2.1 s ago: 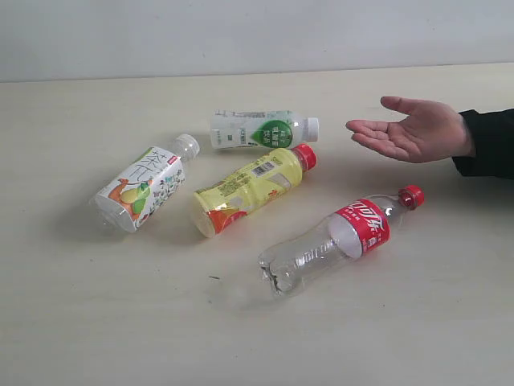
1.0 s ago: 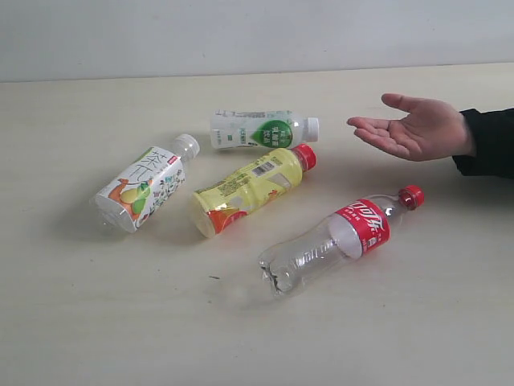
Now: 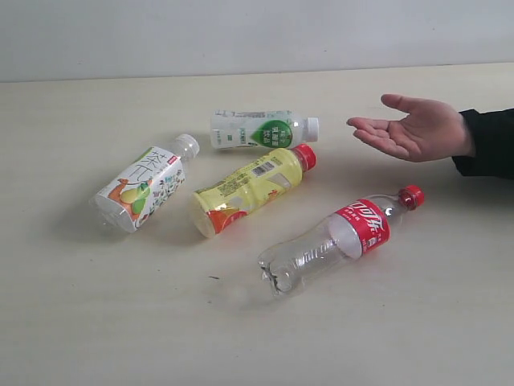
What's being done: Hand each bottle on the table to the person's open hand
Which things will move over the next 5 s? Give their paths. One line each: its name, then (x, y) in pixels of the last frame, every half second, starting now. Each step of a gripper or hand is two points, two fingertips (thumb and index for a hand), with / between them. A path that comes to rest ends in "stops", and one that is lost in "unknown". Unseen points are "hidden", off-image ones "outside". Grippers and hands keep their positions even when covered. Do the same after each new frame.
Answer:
fruit-label tea bottle: (145, 185) (145, 185) (145, 185) (145, 185) (146, 186) (131, 151) (115, 116) (217, 107) (351, 109) (428, 86) (413, 99)
person's hand: (381, 99)/(348, 121) (381, 100)/(347, 122) (383, 99)/(348, 122) (388, 94)/(352, 119) (394, 92)/(357, 117) (392, 94)/(355, 120) stops
robot's left gripper: outside (115, 123)/(120, 125) (125, 130)/(173, 163) (135, 163)/(179, 195) (147, 191)/(182, 217) (141, 200)/(172, 220) (115, 130)/(156, 148) (190, 122)/(236, 151) (338, 140)/(402, 159) (438, 126)/(501, 108) (439, 134)/(485, 102)

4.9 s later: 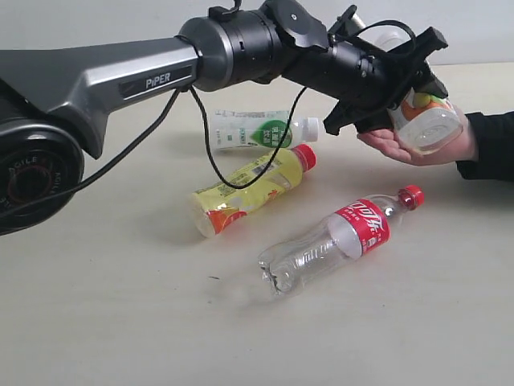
fruit-label tea bottle: (414, 96) (410, 106) (412, 109) (416, 113) (418, 113) (422, 108) hidden hidden hidden hidden hidden
person's hand: (391, 96)/(353, 122) (394, 96)/(359, 120) (397, 96)/(362, 119) (404, 95)/(367, 118) (410, 94)/(369, 115) (418, 88)/(363, 105) outside outside (392, 100)/(353, 113) (391, 101)/(355, 117) (391, 101)/(355, 117)
robot's left gripper: (439, 135)/(486, 103) (432, 140)/(476, 111) (432, 140)/(476, 111) (428, 149)/(481, 112) (437, 151)/(496, 114) (428, 102)/(503, 71) (361, 74)/(440, 92) (432, 60)/(439, 62) (433, 81)/(435, 82) (353, 200)/(356, 202) (320, 224)/(367, 291)

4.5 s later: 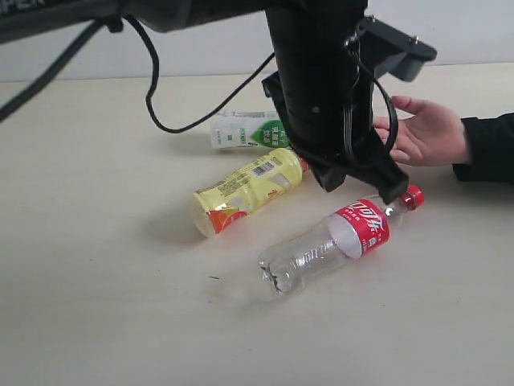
clear cola bottle with red label: (339, 240) (339, 240) (339, 240) (343, 235) (349, 227) (395, 76) (430, 55) (418, 61) (403, 75) (394, 96) (400, 106)
person's hand: (391, 101)/(355, 117) (391, 101)/(355, 117) (390, 101)/(355, 118) (390, 101)/(355, 118) (390, 101)/(354, 118) (390, 102)/(353, 119) (390, 102)/(352, 121) (391, 102)/(352, 120) (392, 102)/(354, 122) (398, 101)/(364, 123) (404, 99)/(370, 122)
robot's left gripper: (353, 200)/(356, 202) (320, 224)/(367, 291) (314, 260)/(346, 310) (318, 269)/(340, 303) (323, 257)/(345, 291) (380, 130)/(434, 145) (428, 118)/(488, 110) (441, 115)/(489, 96) (438, 123)/(477, 101) (431, 150)/(466, 129) (427, 156)/(469, 131)

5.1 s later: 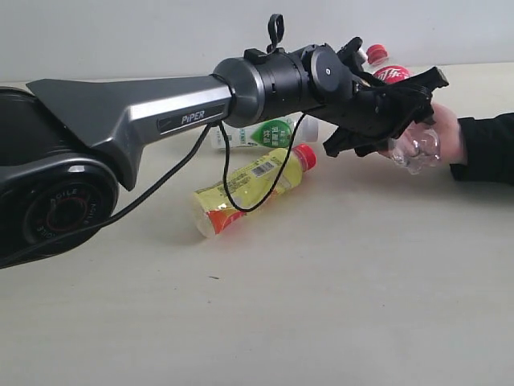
clear cola bottle with red label: (402, 109) (407, 113) (412, 118) (417, 123) hidden hidden hidden hidden hidden hidden hidden
person's hand: (406, 98)/(372, 122) (410, 98)/(375, 122) (414, 97)/(378, 121) (418, 96)/(381, 121) outside outside (430, 68)/(421, 105) (391, 100)/(347, 129) stops
robot's left gripper: (426, 157)/(471, 132) (422, 181)/(473, 160) (415, 177)/(493, 146) (412, 161)/(502, 143) (400, 122)/(434, 126) (421, 68)/(422, 68) (420, 70)/(421, 70) (342, 54)/(342, 54) (283, 92)/(300, 110) (269, 144)/(316, 197) (256, 177)/(297, 232)

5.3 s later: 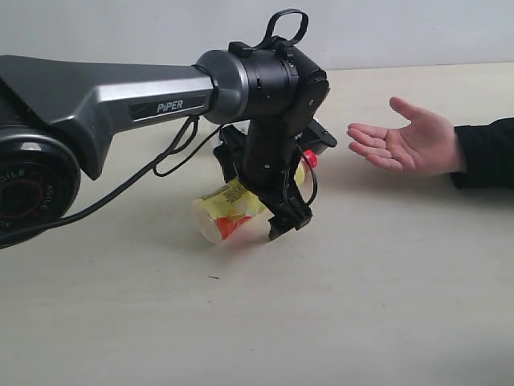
yellow bottle with red cap: (252, 197) (257, 189) (262, 181) (291, 156) (396, 111) (416, 103) (413, 111) (411, 120) (410, 127) (411, 128) (420, 130)
person's hand: (390, 101)/(349, 126) (390, 102)/(350, 127) (389, 103)/(351, 127) (389, 104)/(350, 128) (389, 104)/(350, 130) (390, 104)/(350, 129) (394, 103)/(353, 130) (399, 103)/(356, 131) (404, 103)/(360, 132) (411, 103)/(366, 132) (429, 102)/(378, 136)
robot's left gripper: (255, 195)/(295, 249) (263, 203)/(290, 238) (264, 192)/(292, 227) (290, 163)/(331, 195) (362, 148)/(428, 164) (445, 134)/(507, 110) (445, 148)/(495, 118) (424, 145)/(466, 114) (420, 147)/(474, 111) (427, 164)/(485, 130) (434, 151)/(486, 134)

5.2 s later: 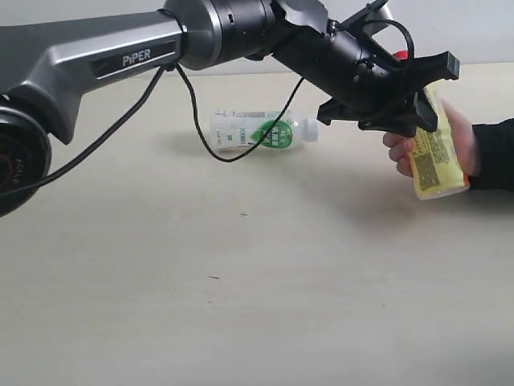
person's hand: (441, 101)/(385, 139) outside outside outside (394, 123)/(358, 141) (395, 126)/(358, 143) stops
robot's left gripper: (448, 145)/(474, 139) (404, 139)/(405, 139) (357, 90)/(358, 90) (334, 40)/(335, 40) (259, 58)/(260, 58) (240, 79)/(240, 79) (264, 96)/(259, 135) (275, 100)/(270, 158) (280, 102)/(276, 160) (280, 102)/(276, 160) (277, 119)/(275, 151)

